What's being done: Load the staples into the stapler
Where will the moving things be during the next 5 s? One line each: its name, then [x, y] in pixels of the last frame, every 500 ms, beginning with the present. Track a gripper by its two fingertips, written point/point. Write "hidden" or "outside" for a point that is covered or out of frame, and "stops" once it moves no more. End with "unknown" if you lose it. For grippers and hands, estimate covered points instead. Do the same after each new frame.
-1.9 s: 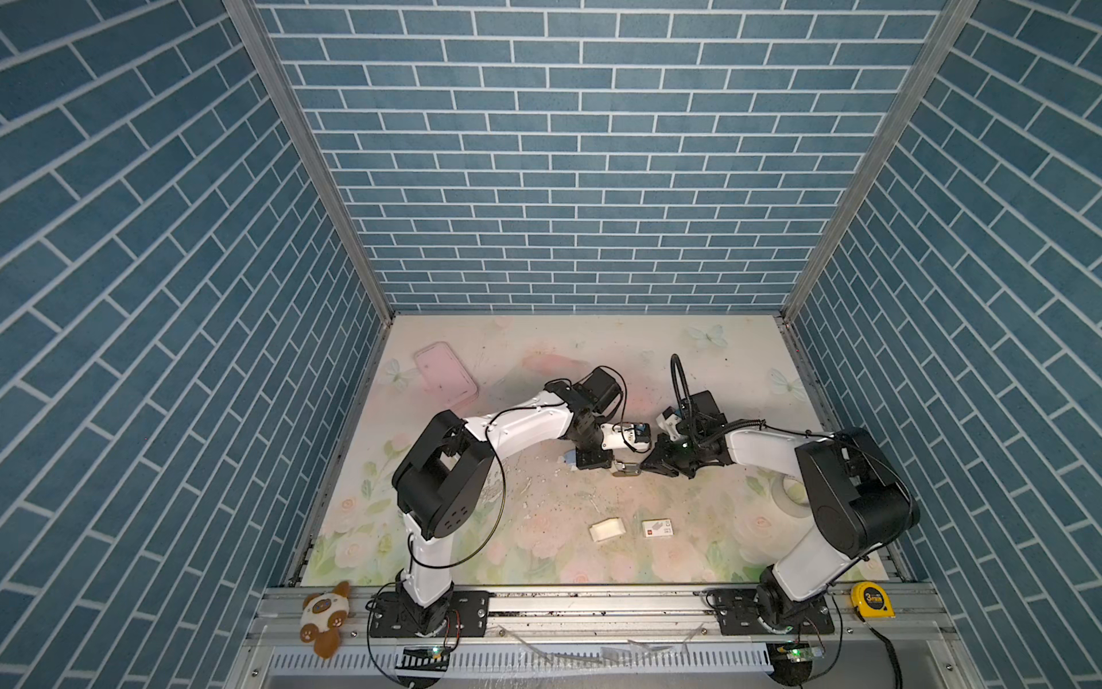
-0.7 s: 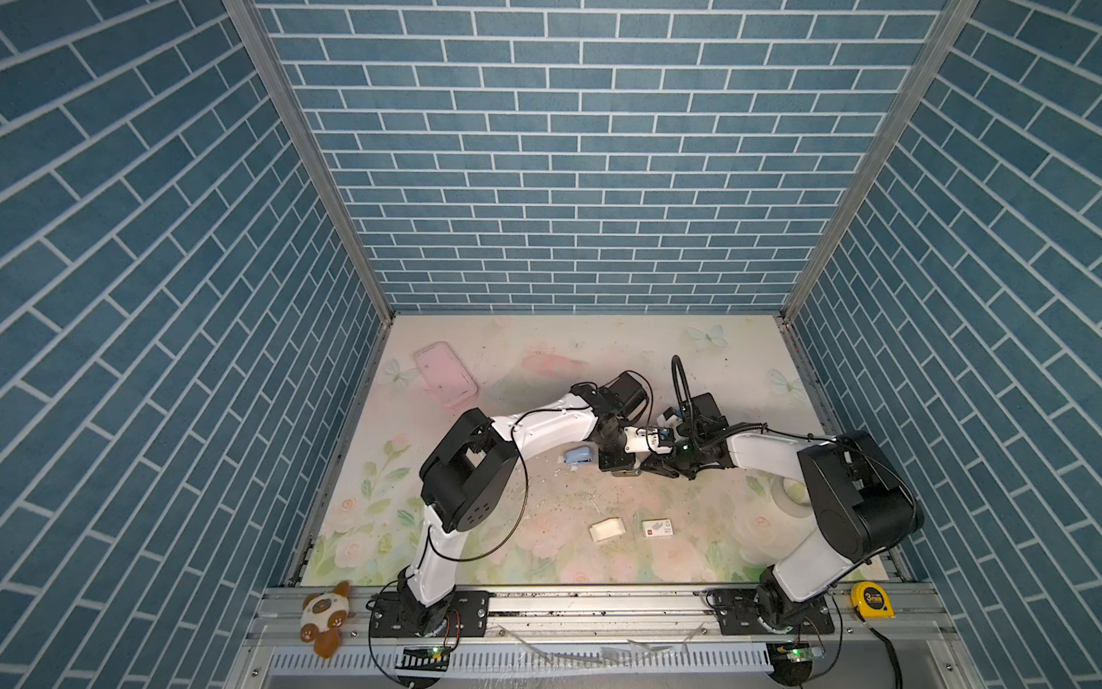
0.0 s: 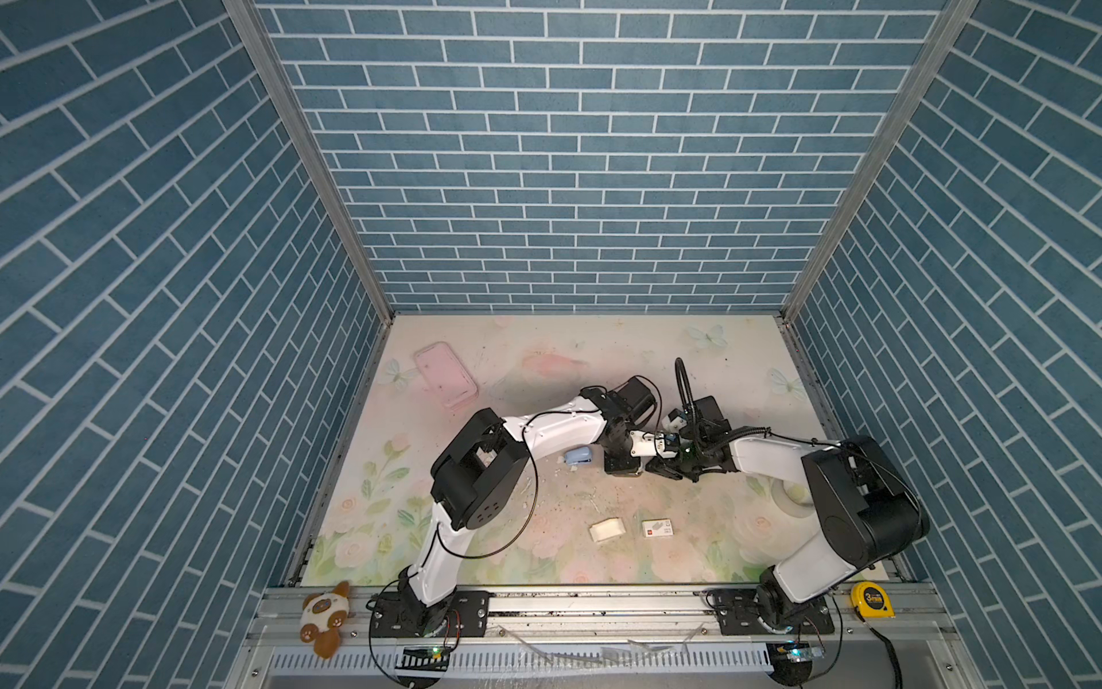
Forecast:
robot's right gripper: [647, 468]/[647, 468] [671, 469]/[671, 469] [697, 460]/[697, 460] [713, 458]/[713, 458] stops

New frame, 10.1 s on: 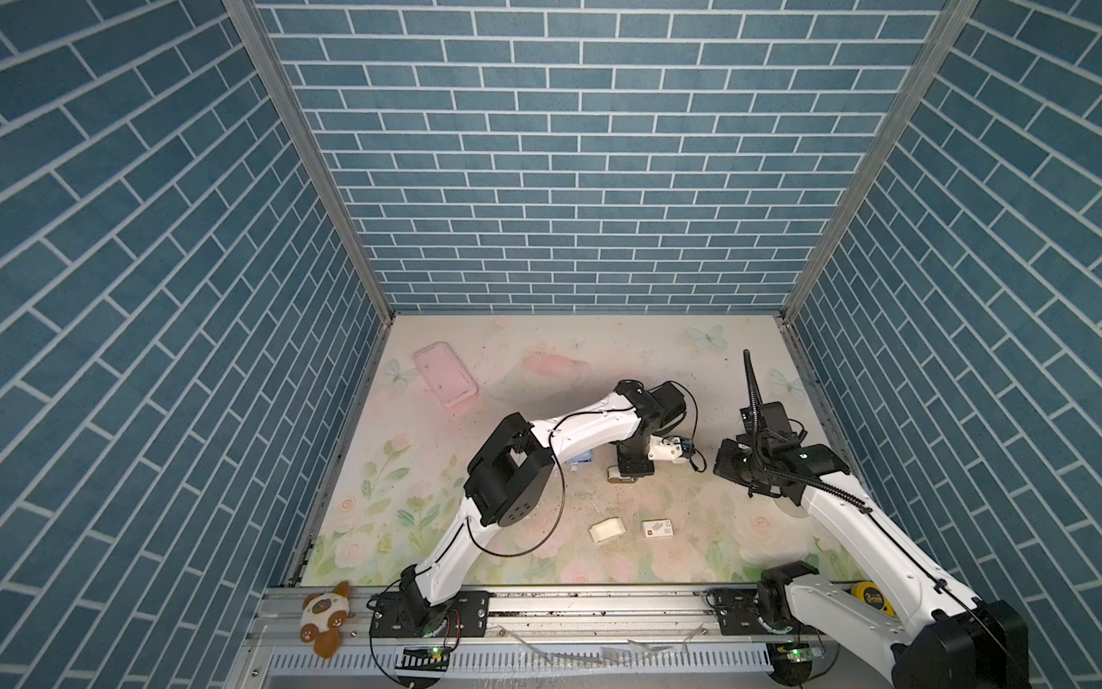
robot's left gripper: [632, 466]/[633, 474] [633, 468]/[634, 476] [633, 470]/[634, 478] [634, 469]/[634, 477] [632, 467]/[633, 475] [627, 465]/[627, 474] [628, 450]/[630, 473] [555, 396]/[573, 433] [480, 409]/[515, 428] [446, 410]/[485, 417] [442, 401]/[482, 406]
robot's right gripper: [721, 463]/[723, 464] [722, 466]/[724, 467] [723, 468]/[724, 468] [723, 467]/[725, 468] [724, 468]/[725, 468] [724, 468]/[726, 469] [716, 454]/[730, 459] [719, 415]/[741, 417] [748, 418]/[775, 422] [748, 410]/[777, 416] [735, 402]/[776, 409]

